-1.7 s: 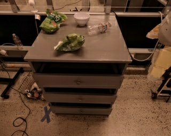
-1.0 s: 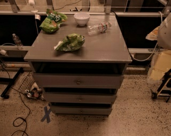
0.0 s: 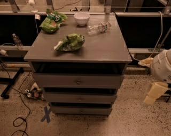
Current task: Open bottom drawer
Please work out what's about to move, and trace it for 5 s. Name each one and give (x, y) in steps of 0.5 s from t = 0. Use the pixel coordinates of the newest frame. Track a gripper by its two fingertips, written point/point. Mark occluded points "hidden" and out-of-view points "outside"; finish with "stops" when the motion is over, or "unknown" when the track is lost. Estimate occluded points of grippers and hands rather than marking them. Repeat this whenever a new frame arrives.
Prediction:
robot gripper with yellow fingers: (138, 63)/(144, 105) (129, 76)/(137, 114) (120, 88)/(127, 124) (115, 96)/(120, 130) (115, 96)/(119, 129) (119, 100)/(119, 129) (119, 105)/(118, 131) (117, 109)/(116, 134) (115, 110)/(114, 135) (110, 112)/(109, 135) (107, 113)/(107, 135)

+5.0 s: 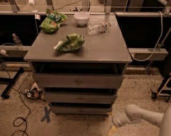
robot gripper with yellow fingers: (107, 113)/(107, 135) (104, 112)/(105, 134) (102, 110)/(103, 132) (101, 109)/(102, 130) (100, 107)/(100, 128) (100, 105)/(99, 126) (99, 104)/(98, 125) (97, 103)/(96, 123) (95, 104)/(94, 123) (93, 104)/(93, 122) (92, 103)/(92, 121)

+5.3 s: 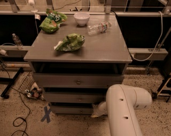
gray wooden drawer: (81, 108) (81, 109) (81, 109) (81, 110) (81, 111) (81, 112) (80, 113) (80, 114) (80, 116) (80, 116) (80, 118)
robot gripper with yellow fingers: (92, 104)/(91, 117) (92, 106)/(91, 113) (92, 107)/(91, 115) (92, 109)/(92, 117) (92, 110)/(92, 118) (93, 112)/(92, 119) (93, 113)/(92, 121) (93, 115)/(92, 123) (94, 118)/(93, 126) (94, 119)/(93, 127) (94, 123)/(93, 131)

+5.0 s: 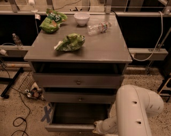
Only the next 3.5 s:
robot gripper with yellow fingers: (94, 123)/(93, 131) (94, 124)/(93, 133) (94, 127)/(93, 135) (95, 128)/(94, 135) (95, 128)/(94, 135) (95, 127)/(94, 135) (97, 121)/(96, 135) (100, 118)/(98, 135)

